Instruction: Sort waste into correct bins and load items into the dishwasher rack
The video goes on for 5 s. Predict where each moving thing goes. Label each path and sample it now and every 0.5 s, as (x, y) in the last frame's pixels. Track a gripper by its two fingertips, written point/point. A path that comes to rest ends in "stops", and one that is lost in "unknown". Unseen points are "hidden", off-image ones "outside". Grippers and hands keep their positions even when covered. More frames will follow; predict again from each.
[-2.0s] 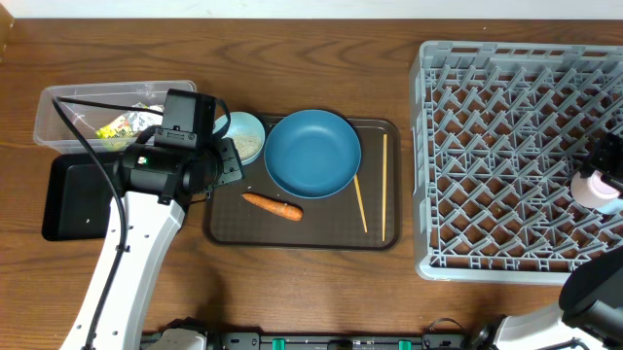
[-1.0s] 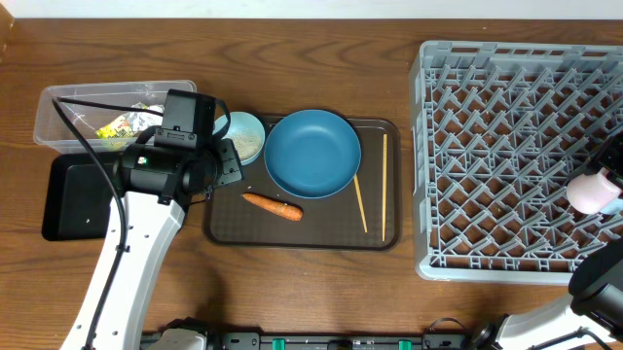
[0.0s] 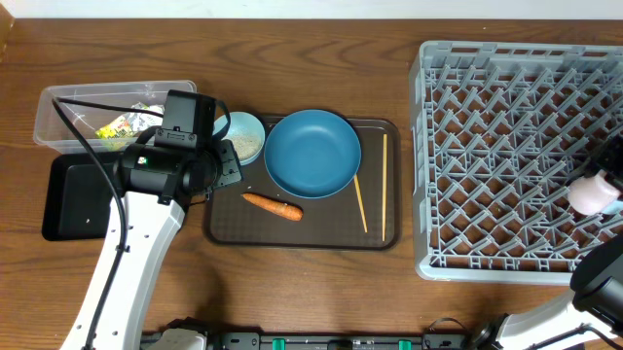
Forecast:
pink cup: (593, 193) (587, 196) (588, 194) (589, 194) (589, 195) (589, 196) (586, 188) (579, 184) (572, 183) (569, 187) (566, 189)
robot's right gripper: (591, 176)/(619, 195) (581, 180)/(612, 203) (582, 161)/outside (577, 182)/(621, 217) (573, 192)/(603, 217) (576, 195)/(595, 211) (574, 186)/(595, 203) (558, 178)/(576, 195) (559, 182)/(578, 199) (561, 191)/(581, 208) (569, 181)/(590, 197)

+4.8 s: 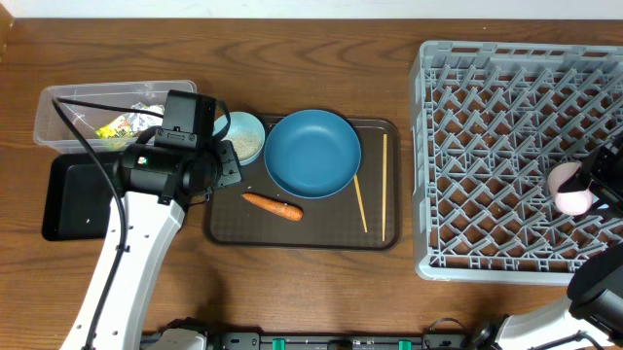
pink cup: (570, 189) (559, 189) (558, 188) (558, 188) (558, 188) (560, 191) (562, 194) stops
robot's left gripper: (208, 171)/(232, 164) (208, 171)/(232, 164) (208, 171)/(232, 164) (208, 171)/(232, 164) (208, 171)/(232, 164) (208, 171)/(232, 164) (208, 171)/(232, 164) (207, 171)/(233, 164) (198, 173)/(242, 162) (200, 169)/(244, 157) (171, 187)/(213, 167)
robot's right gripper: (564, 190)/(585, 207) (570, 170)/(599, 192) (572, 162)/(600, 184) (560, 125)/(560, 125) (548, 148)/(548, 148) (550, 173)/(550, 173) (567, 191)/(567, 191) (576, 171)/(590, 180) (480, 147)/(525, 151) (416, 153)/(459, 145) (353, 133)/(387, 125)

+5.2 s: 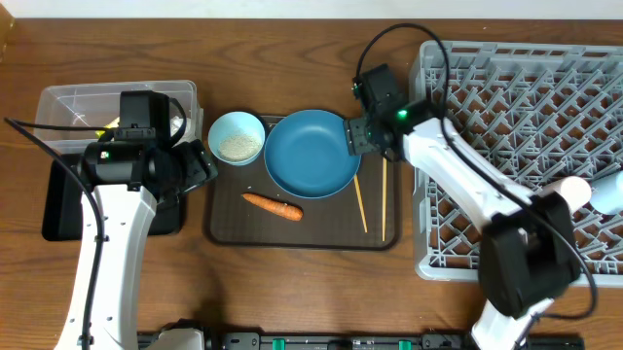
blue plate: (312, 154) (312, 154) (314, 152) (385, 93) (535, 50) (615, 53) hidden hidden hidden hidden hidden
robot's right gripper: (351, 137)/(383, 131) (351, 150)/(360, 149) (353, 146)/(353, 146) (421, 81)/(421, 81) outside outside outside outside outside outside outside

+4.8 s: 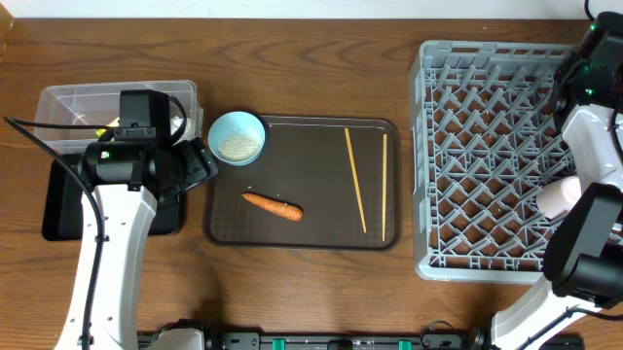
blue plate: hidden hidden (587, 87) (560, 99) (534, 109) stops
wooden chopstick: (356, 180) (356, 180) (356, 180) (356, 180) (356, 180) (356, 180) (356, 180) (356, 180) (352, 181) (352, 186) (400, 178)
robot's right gripper: outside (619, 104)/outside (572, 102)/outside (549, 94)/(613, 87) (516, 109)/(578, 105) (432, 121)/(481, 113) (342, 154)/(378, 146) (333, 172)/(366, 169) (341, 180)/(356, 179) (350, 182)/(350, 182) (390, 164)/(390, 164)

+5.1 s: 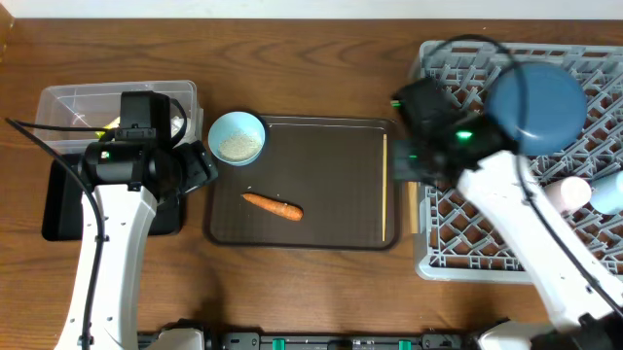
wooden chopstick: (412, 175) (419, 183) (427, 190) hidden hidden hidden hidden hidden hidden (433, 196) (433, 196)
wooden chopstick: (385, 188) (385, 188) (385, 188) (385, 188) (385, 188) (380, 188) (378, 190) (402, 184) (443, 171) (436, 191) (433, 193)
robot's right gripper: (414, 166)/(414, 166) (439, 195)/(439, 195) (431, 200)/(441, 201) (399, 151)/(426, 152) (360, 165)/(382, 164) (365, 187)/(386, 187) (374, 191)/(374, 191) (391, 156)/(391, 156) (441, 169)/(441, 169) (434, 188)/(434, 188) (430, 188)/(438, 188)

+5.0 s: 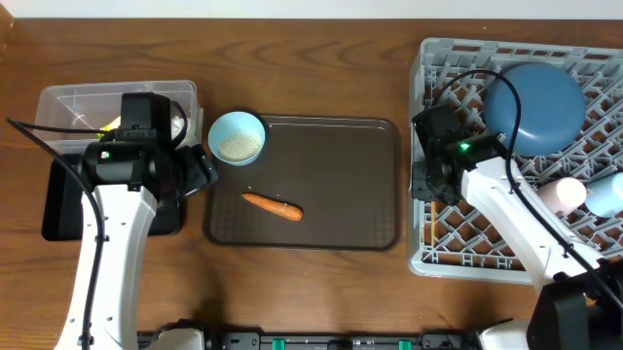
light blue bowl of rice: (237, 138) (237, 138) (237, 138) (237, 138) (237, 138) hidden (237, 138) (239, 141) (240, 146) (231, 164) (211, 175)
robot's left gripper: (163, 194)/(206, 173) (163, 194)/(206, 173) (163, 194)/(206, 173) (163, 195)/(206, 173) (178, 169)/(222, 153) (241, 133)/(282, 130) (256, 141)/(290, 141) (267, 144)/(279, 144) (270, 148)/(271, 148) (259, 164)/(260, 164) (240, 173)/(241, 173)
robot's right gripper: (430, 188)/(438, 188) (423, 149)/(423, 149) (416, 192)/(416, 192) (418, 198)/(418, 198) (402, 195)/(429, 194) (437, 181)/(486, 182) (442, 190)/(487, 190) (443, 191)/(486, 191) (447, 197)/(485, 197) (449, 198)/(483, 198) (451, 202)/(482, 202)

